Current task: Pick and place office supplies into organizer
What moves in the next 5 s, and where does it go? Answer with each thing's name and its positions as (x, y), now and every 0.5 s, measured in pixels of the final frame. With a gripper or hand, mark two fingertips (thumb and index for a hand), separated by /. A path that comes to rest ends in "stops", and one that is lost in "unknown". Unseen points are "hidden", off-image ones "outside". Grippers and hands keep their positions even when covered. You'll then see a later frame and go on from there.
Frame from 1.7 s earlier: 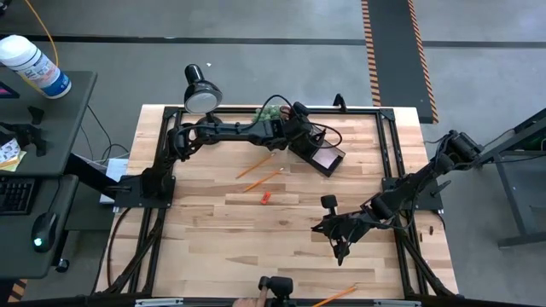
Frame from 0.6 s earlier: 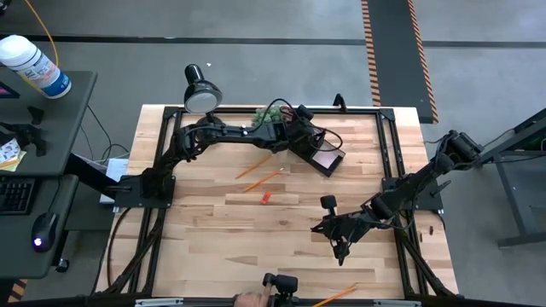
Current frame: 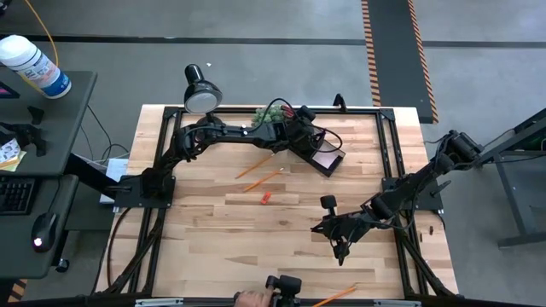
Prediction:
red-handled scissors: (295, 119) (299, 119) (303, 120) (307, 120) (305, 122) (302, 126) stops
human hand: (263, 299)/(271, 288) (269, 300)/(278, 293) (275, 301)/(286, 297) (281, 302)/(293, 301) (275, 301)/(286, 304) outside outside outside outside outside outside
robot's left gripper: (301, 117)/(297, 120) (298, 118)/(298, 118) (303, 121)/(303, 121) (309, 125)/(308, 125) (310, 128)/(306, 128) (312, 126)/(303, 125) (307, 116)/(298, 118) (268, 121)/(263, 127) (264, 142)/(262, 147) (243, 161)/(243, 166) (243, 176)/(243, 182)
robot's right gripper: (311, 231)/(311, 231) (311, 231)/(311, 231) (311, 231)/(311, 231) (312, 231)/(312, 231) (311, 231)/(311, 231) (312, 231)/(312, 231) (313, 233)/(313, 232) (313, 230)/(313, 230) (309, 226)/(309, 226) (306, 221)/(306, 221) (306, 221)/(306, 221)

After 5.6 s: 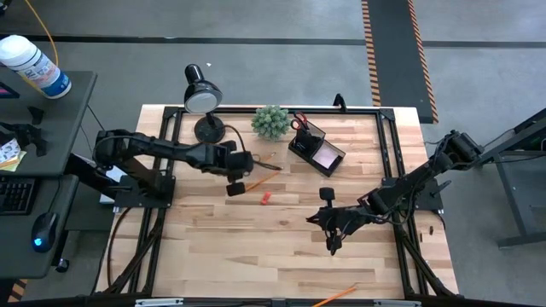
robot's left gripper: (240, 169)/(241, 171) (243, 163)/(244, 165) (235, 170)/(237, 172) (230, 175)/(232, 177) (231, 179)/(232, 181) (233, 179)/(234, 181) (233, 178)/(234, 180) (235, 175)/(237, 177) (235, 174)/(236, 176) (238, 176)/(238, 176) (242, 177)/(242, 177)

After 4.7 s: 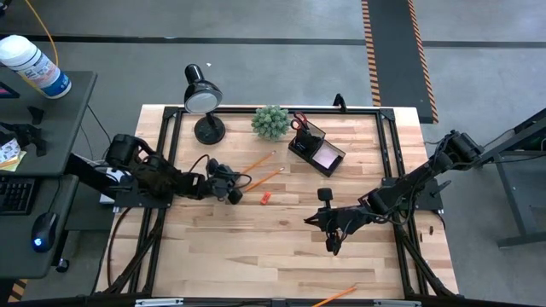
orange pencil: (256, 165) (259, 165) (264, 161) (269, 159) (269, 163) (268, 168) (267, 171) (268, 173) (268, 174) (268, 175) (273, 172)
robot's left gripper: (238, 176)/(238, 176) (243, 176)/(243, 176) (246, 170)/(246, 170) (250, 170)/(250, 170) (250, 172)/(250, 172) (250, 174)/(250, 174) (248, 177)/(248, 177) (248, 179)/(248, 179) (249, 179)/(249, 179) (249, 179)/(249, 179) (250, 174)/(251, 178)
robot's right gripper: (304, 222)/(304, 222) (305, 222)/(305, 222) (305, 222)/(305, 222) (304, 221)/(304, 220) (297, 193)/(297, 189) (283, 194)/(284, 181) (283, 185)/(284, 171) (282, 180)/(281, 165) (278, 178)/(277, 169) (277, 175)/(277, 173) (276, 172)/(276, 171)

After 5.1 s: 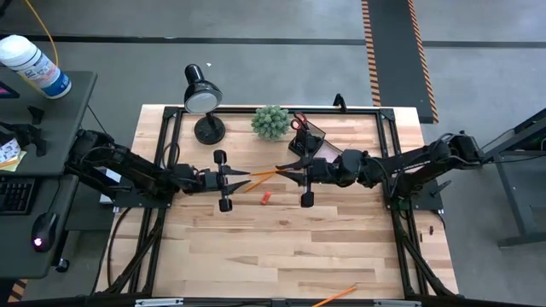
orange pencil: (274, 171) (290, 150) (303, 125) (304, 125) (305, 127) stops
robot's left gripper: (251, 174)/(251, 180) (249, 170)/(251, 179) (247, 171)/(249, 179) (247, 171)/(249, 179) (247, 171)/(249, 179) (246, 172)/(248, 180) (244, 183)/(245, 190) (233, 187)/(236, 193) (241, 191)/(245, 197) (244, 190)/(248, 195) (243, 186)/(247, 191)
robot's right gripper: (276, 171)/(276, 170) (285, 149)/(285, 148) (303, 118)/(304, 117) (313, 121)/(313, 121) (311, 126)/(314, 123) (300, 127)/(304, 119) (296, 164)/(296, 157) (292, 176)/(292, 168) (290, 178)/(290, 170) (290, 179)/(290, 172) (290, 184)/(289, 176)

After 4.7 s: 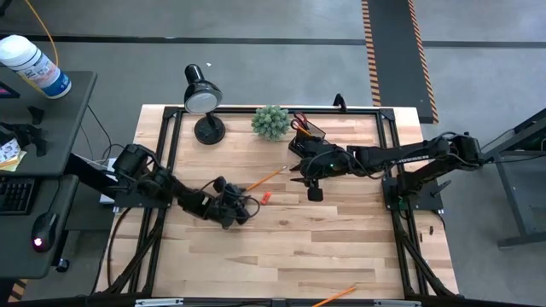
orange pencil: (266, 179) (266, 179) (266, 179) (265, 178) (262, 180) (258, 179) (256, 179) (257, 181) (258, 183) (257, 184) (253, 187)
robot's right gripper: (290, 180)/(290, 172) (290, 185)/(289, 177) (290, 185)/(289, 177) (292, 191)/(291, 183) (297, 190)/(297, 183) (296, 190)/(296, 182) (282, 192)/(281, 185) (274, 189)/(273, 182) (268, 191)/(267, 184) (257, 192)/(257, 178) (244, 188)/(244, 186)

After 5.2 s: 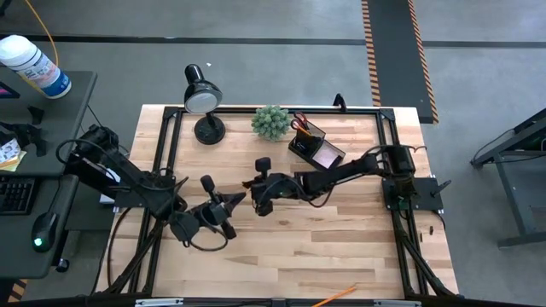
orange pencil: (252, 188) (250, 188) hidden hidden hidden hidden (303, 125) stops
robot's left gripper: (246, 192)/(246, 192) (242, 189)/(242, 189) (240, 188)/(240, 188) (235, 193)/(235, 193) (234, 196)/(234, 196) (234, 195)/(234, 195) (233, 195)/(233, 195) (233, 195)/(233, 195) (240, 198)/(240, 198) (259, 188)/(259, 188) (264, 194)/(264, 195)
robot's right gripper: (243, 186)/(243, 186) (245, 189)/(245, 189) (250, 174)/(250, 174) (276, 130)/(276, 129) (291, 111)/(292, 111) (298, 116)/(298, 116) (298, 120)/(301, 117) (300, 116)/(304, 111) (307, 160)/(307, 153) (317, 192)/(315, 185) (321, 200)/(320, 193)

